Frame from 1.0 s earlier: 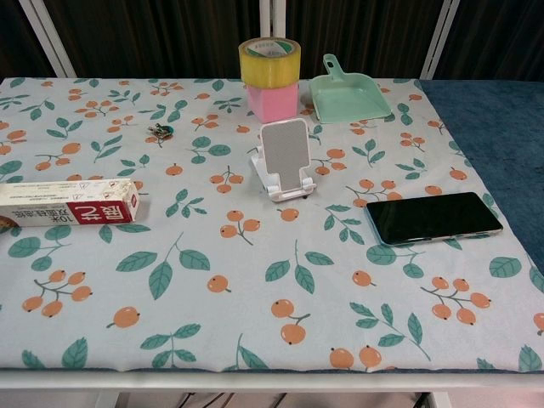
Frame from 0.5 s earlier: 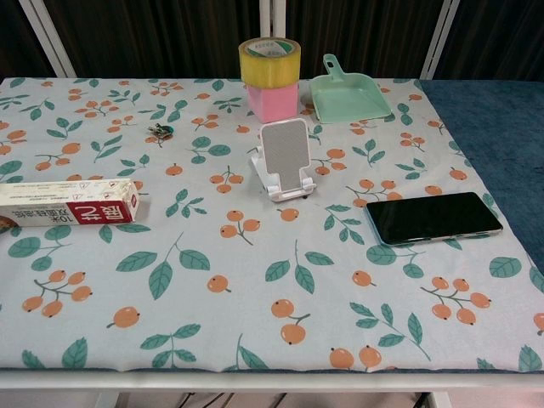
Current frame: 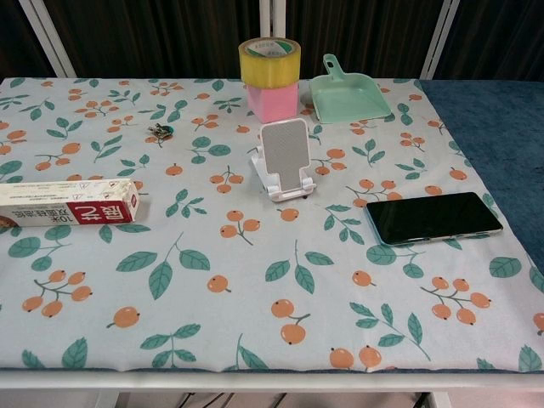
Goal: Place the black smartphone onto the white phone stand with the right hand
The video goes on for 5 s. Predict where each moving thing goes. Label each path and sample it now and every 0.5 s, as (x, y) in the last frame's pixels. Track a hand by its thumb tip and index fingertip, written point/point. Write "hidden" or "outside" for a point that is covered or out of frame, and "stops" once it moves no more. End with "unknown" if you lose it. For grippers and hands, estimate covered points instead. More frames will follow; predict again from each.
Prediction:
black smartphone: (432, 218) (432, 218) (431, 218) (426, 217) (423, 217) (420, 211) (418, 181) (415, 59) (333, 72) (312, 81) (298, 93)
right robot hand: outside (502, 224)/(443, 158) (468, 241)/(412, 179) (456, 238)/(407, 186) (452, 239)/(410, 194) (449, 234)/(409, 187) (448, 204)/(405, 153) (454, 83)/(393, 19) (366, 46)/(286, 24) (337, 50)/(232, 12) (323, 63)/(219, 35)

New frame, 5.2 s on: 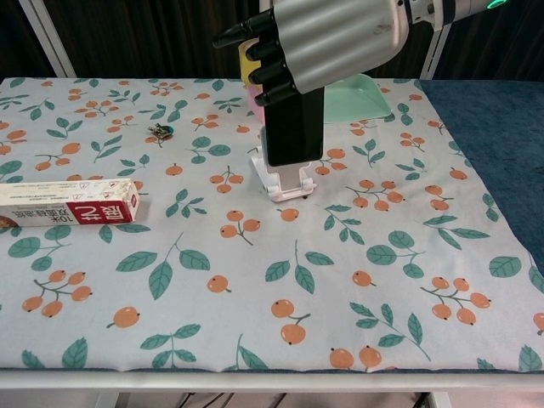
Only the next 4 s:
black smartphone: (293, 97) (291, 114) (293, 123) (290, 124) (287, 127) stops
right robot hand: (318, 68)/(214, 43) (317, 87)/(217, 64) (320, 97)/(221, 77) (317, 99)/(216, 78) (315, 101)/(212, 80) (316, 105)/(214, 84) (323, 104)/(223, 81) (360, 61)/(304, 34) outside

